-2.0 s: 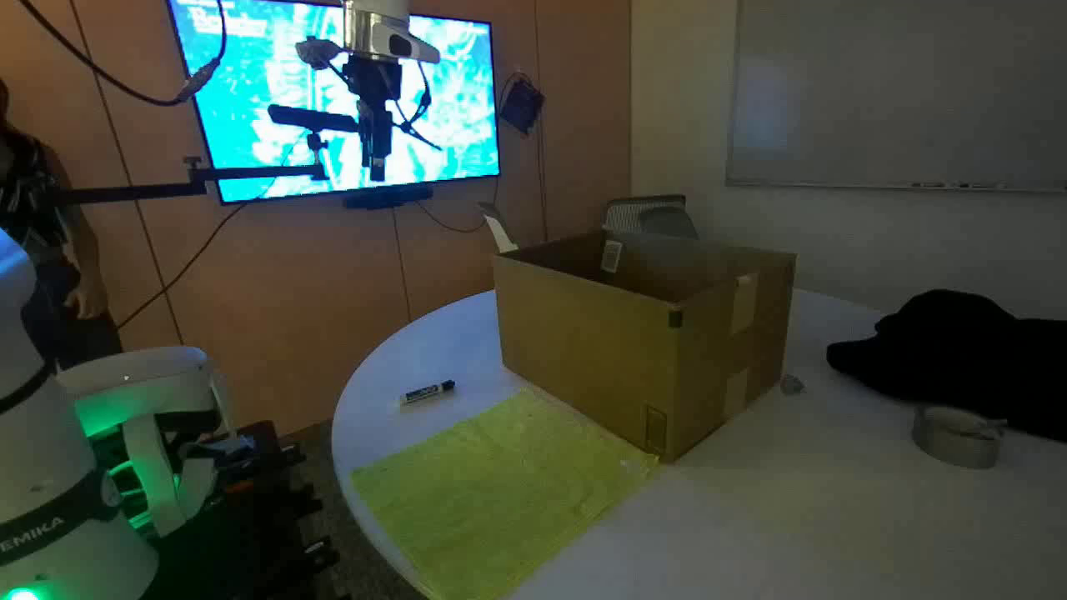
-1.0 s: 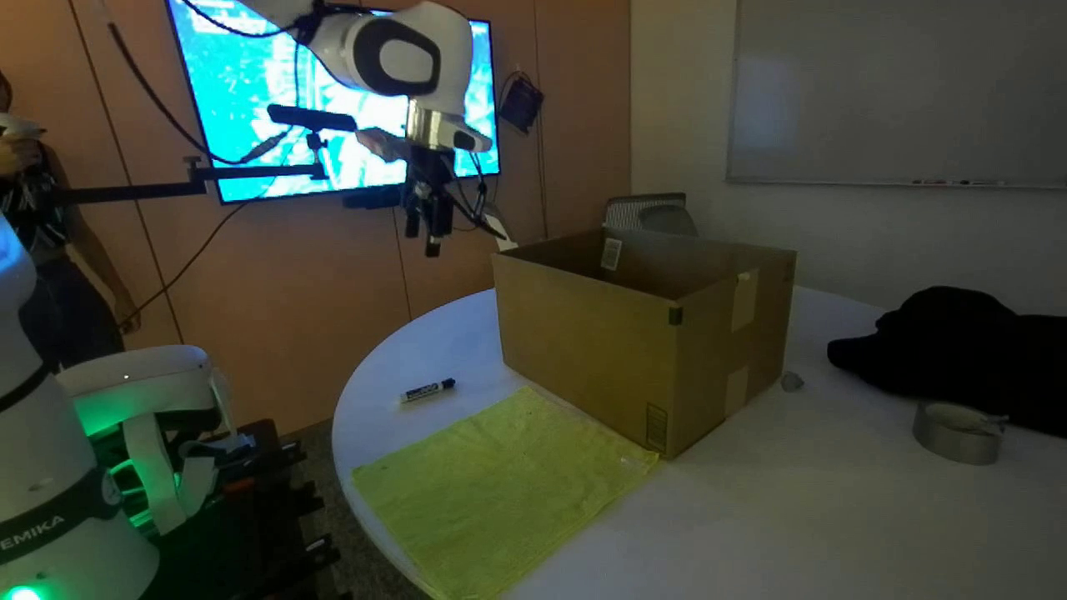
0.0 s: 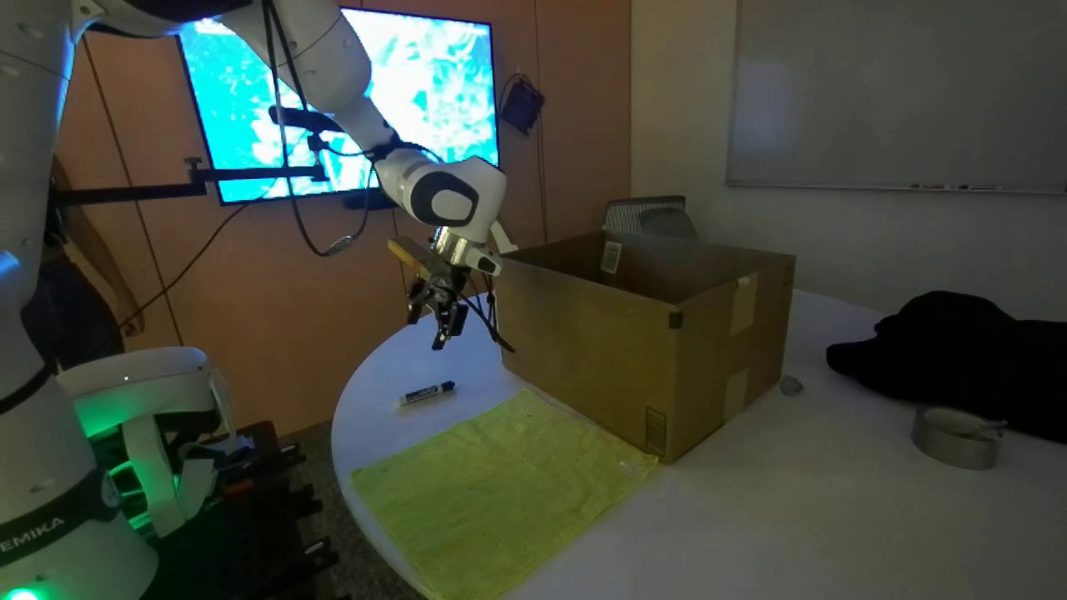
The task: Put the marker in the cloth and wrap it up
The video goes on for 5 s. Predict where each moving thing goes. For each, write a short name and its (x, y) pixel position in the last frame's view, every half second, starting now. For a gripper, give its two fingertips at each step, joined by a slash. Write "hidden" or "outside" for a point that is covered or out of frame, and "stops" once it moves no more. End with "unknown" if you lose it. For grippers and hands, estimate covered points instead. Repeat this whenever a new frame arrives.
black and white marker: (427, 393) (427, 393) (427, 393) (427, 393) (427, 393) (427, 393) (432, 391) (444, 385) (477, 399) (510, 425) (515, 450)
gripper: (437, 348)/(413, 325) (424, 367)/(402, 341) (445, 384)/(428, 359) (435, 382)/(417, 358) (422, 390)/(402, 369) (423, 403)/(408, 384) (426, 396)/(420, 389) (436, 390)/(432, 386) (477, 404)/(473, 399) (511, 431)/(507, 427) (522, 466)/(519, 461)

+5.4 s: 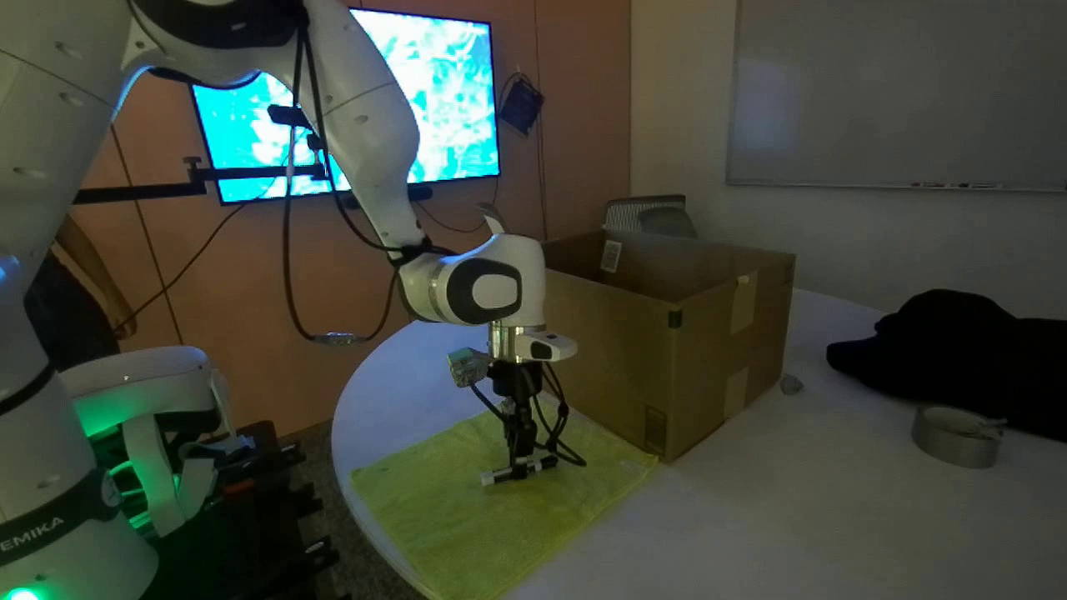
gripper: (520, 477)/(518, 472) (523, 477)/(514, 463) (522, 439)/(507, 420) (490, 415)/(471, 397) (473, 431)/(451, 411) (479, 443)/(457, 422) (479, 437)/(467, 426) (479, 434)/(476, 431) (492, 427)/(489, 424) (503, 436)/(502, 432) (516, 467)/(516, 462)

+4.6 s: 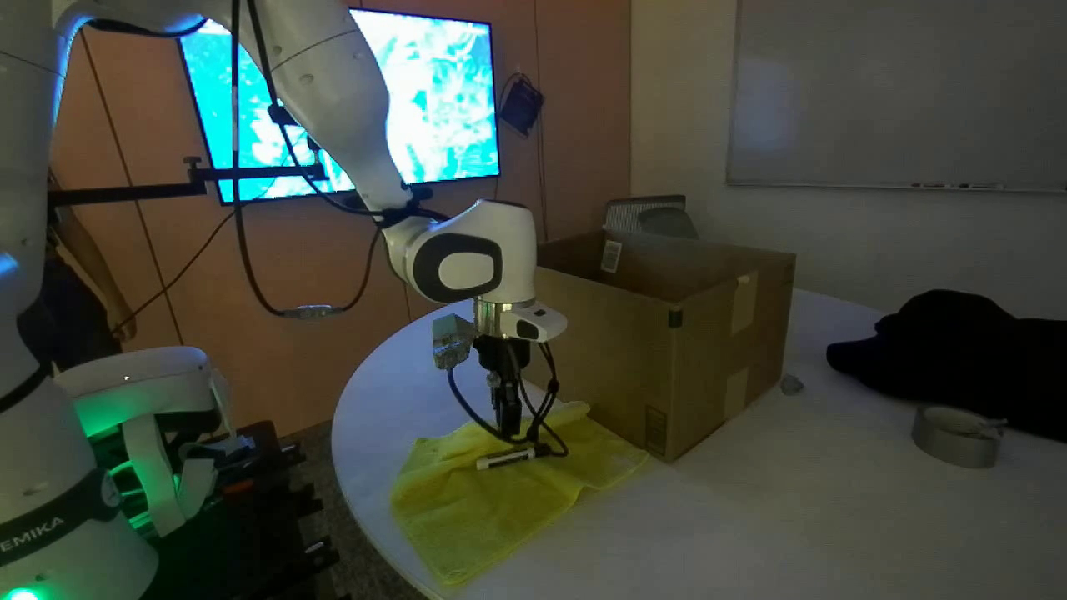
gripper: (506, 442)/(504, 438) (518, 474)/(519, 468) (514, 494)/(522, 480) (505, 477)/(526, 442) (466, 464)/(481, 424) (420, 493)/(430, 449) (401, 511)/(408, 465) (391, 524)/(395, 478) (409, 524)/(409, 479) (424, 529)/(418, 486) (432, 528)/(424, 490)

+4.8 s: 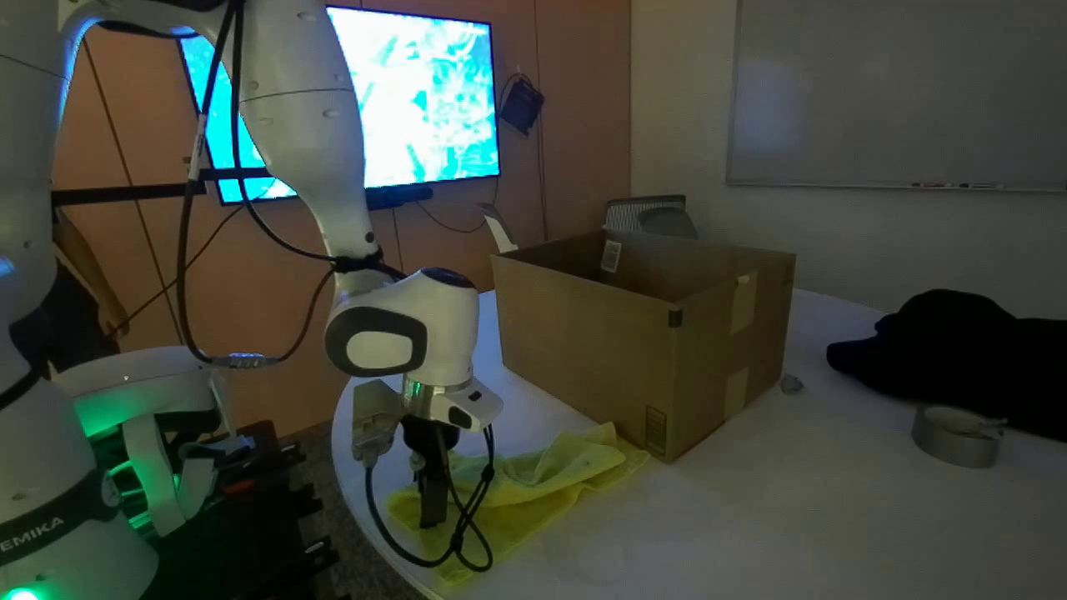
yellow cloth: (505, 497) (510, 492) (509, 494) (512, 494) (521, 485) (543, 456) (562, 429) (566, 431) stops
gripper: (428, 530)/(420, 487) (438, 520)/(431, 497) (426, 517)/(424, 513) (422, 520)/(421, 515) (463, 469)/(461, 466) (508, 407)/(507, 404) (529, 391)/(528, 388) (533, 394)/(532, 391) (541, 405)/(537, 394) (568, 409)/(557, 380) (558, 406)/(534, 379)

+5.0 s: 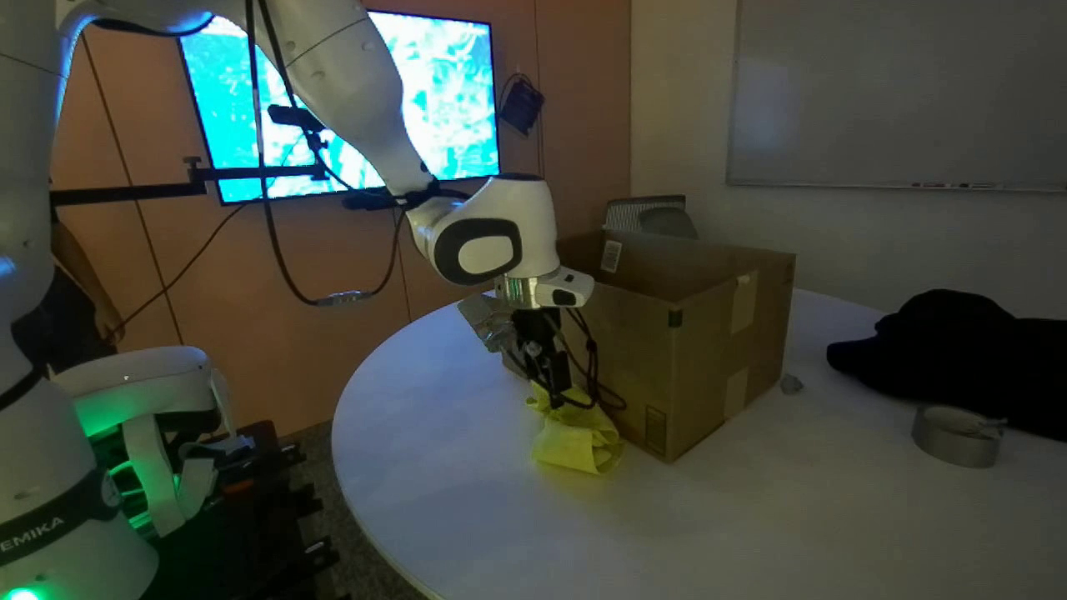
yellow cloth: (574, 432) (574, 430) (576, 434) (577, 439) (576, 446) (573, 451) (571, 450) (570, 418) (569, 333) (570, 236) (586, 252)
gripper: (558, 406)/(534, 379) (566, 408)/(529, 387) (575, 423)/(536, 403) (572, 451)/(537, 427) (576, 465)/(547, 437) (570, 465)/(555, 447) (563, 459)/(562, 459) (557, 438)/(557, 437) (564, 336)/(564, 336) (565, 233)/(565, 233) (583, 259)/(582, 259)

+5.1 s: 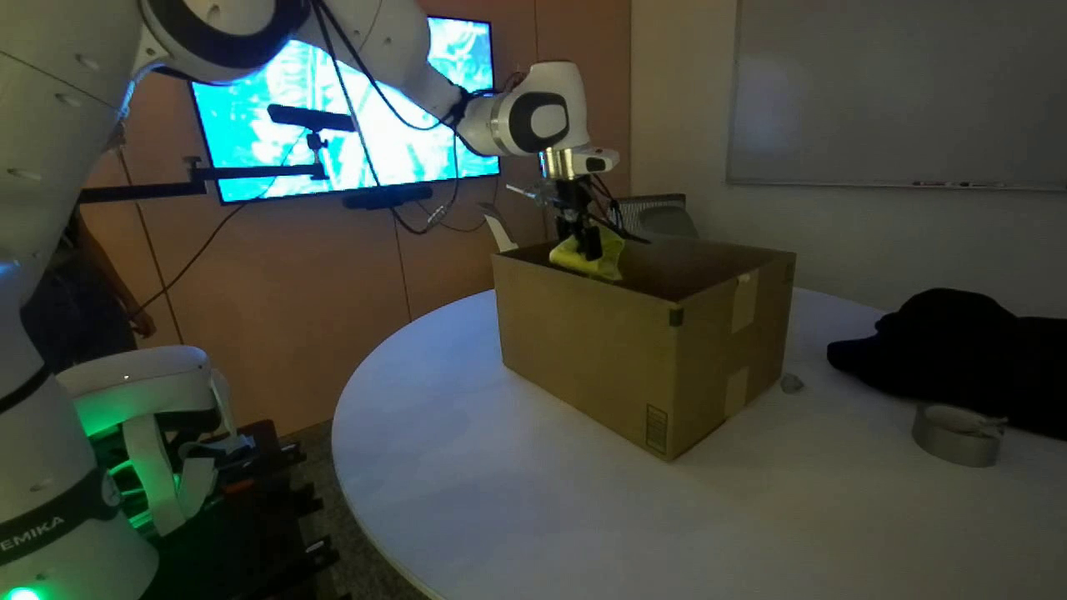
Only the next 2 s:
yellow cloth: (589, 260) (592, 290) hidden hidden hidden
gripper: (583, 267)/(583, 267) (591, 289)/(582, 283) (602, 273)/(581, 260) (582, 236)/(561, 226) (508, 242)/(491, 228)

